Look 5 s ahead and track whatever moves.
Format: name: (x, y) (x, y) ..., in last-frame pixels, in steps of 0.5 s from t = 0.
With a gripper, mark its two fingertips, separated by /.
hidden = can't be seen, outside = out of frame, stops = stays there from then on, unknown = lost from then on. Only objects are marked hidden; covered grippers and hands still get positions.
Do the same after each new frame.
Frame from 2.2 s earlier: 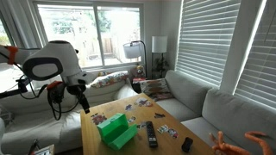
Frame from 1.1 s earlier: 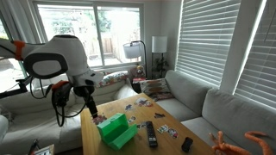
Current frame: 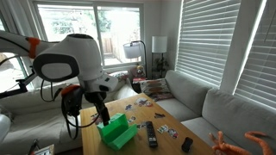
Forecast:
gripper: (106, 126)/(100, 113) (117, 135)/(105, 122) (119, 142)/(105, 129) (119, 142)/(105, 127) (120, 145)/(108, 129) (119, 143)/(108, 127) (120, 141)/(108, 125) (119, 138)/(108, 122) (119, 132)/(108, 117) stops

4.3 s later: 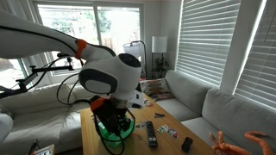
green plastic toolbox: (116, 130) (115, 129) (115, 129) (115, 129) (115, 128) (116, 126) (115, 124) stops
gripper: (120, 132)/(109, 118) (120, 131)/(110, 117) (120, 133)/(109, 119) (117, 136)/(107, 122) (117, 134)/(106, 120) (115, 129)/(104, 117) (116, 124)/(105, 114) (116, 121)/(105, 112) (116, 119)/(105, 110) (118, 123)/(107, 113) (115, 129)/(105, 118)

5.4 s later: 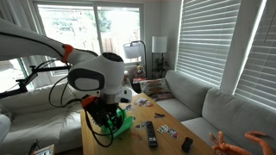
green plastic toolbox: (116, 123) (115, 122) (115, 121) (115, 120) (115, 120) (115, 119) (115, 118) (115, 117) stops
gripper: (114, 130)/(104, 118) (113, 129)/(104, 116) (113, 126)/(103, 115) (113, 124)/(103, 114) (114, 122)/(103, 113) (115, 120)/(104, 111) (115, 118)/(104, 110) (115, 116)/(105, 109) stops

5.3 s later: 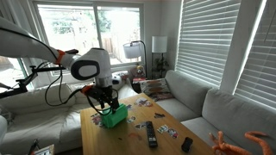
green plastic toolbox: (114, 116) (114, 115) (113, 115) (115, 115) (118, 115) (121, 116) (126, 117) (130, 120) stops
gripper: (114, 114)/(104, 109) (113, 113)/(103, 109) (113, 113)/(103, 110) (114, 111)/(104, 110) (115, 112)/(105, 111) (122, 111)/(112, 114) (125, 112)/(116, 117) (125, 113)/(115, 117) (126, 106)/(115, 112) (130, 110)/(117, 115) (129, 114)/(115, 116)

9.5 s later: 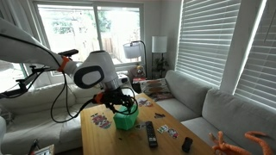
green plastic toolbox: (126, 117) (126, 117) (125, 117) (125, 116) (123, 115) (121, 114) (119, 114) (117, 113) stops
gripper: (130, 113)/(115, 113) (131, 112)/(117, 112) (131, 113)/(117, 114) (130, 113)/(116, 114) (128, 111)/(113, 113) (125, 110)/(113, 113) (123, 110)/(117, 112) (119, 112)/(119, 112) (119, 111)/(119, 111) (118, 105)/(111, 106) (115, 106)/(103, 106)

